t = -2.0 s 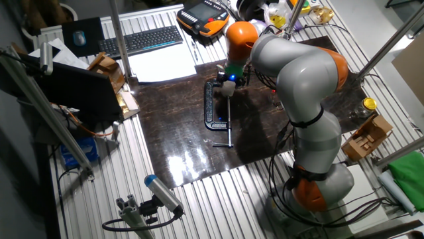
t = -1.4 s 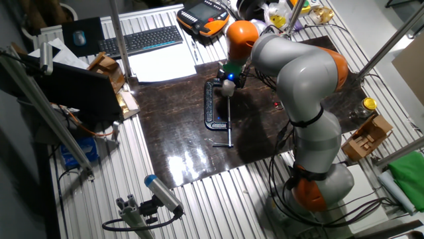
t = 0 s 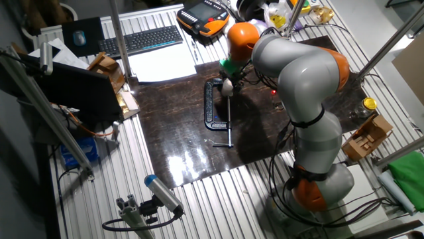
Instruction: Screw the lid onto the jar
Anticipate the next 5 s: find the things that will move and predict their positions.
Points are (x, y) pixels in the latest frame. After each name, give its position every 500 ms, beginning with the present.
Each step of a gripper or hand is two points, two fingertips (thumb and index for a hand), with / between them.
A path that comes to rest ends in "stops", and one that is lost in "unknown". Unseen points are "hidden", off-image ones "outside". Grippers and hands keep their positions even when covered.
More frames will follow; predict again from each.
human hand: outside outside outside outside outside outside outside outside outside (145, 16)/(152, 20) (144, 25)/(152, 29)
gripper: (224, 81)/(233, 91) (225, 80)/(232, 91) (226, 80)/(231, 92) (227, 80)/(230, 92) (228, 80)/(229, 92) (228, 78)/(229, 92) (229, 75)/(232, 89) (231, 76)/(235, 86) (235, 80)/(237, 83) (238, 84)/(238, 84) (242, 83)/(242, 83)

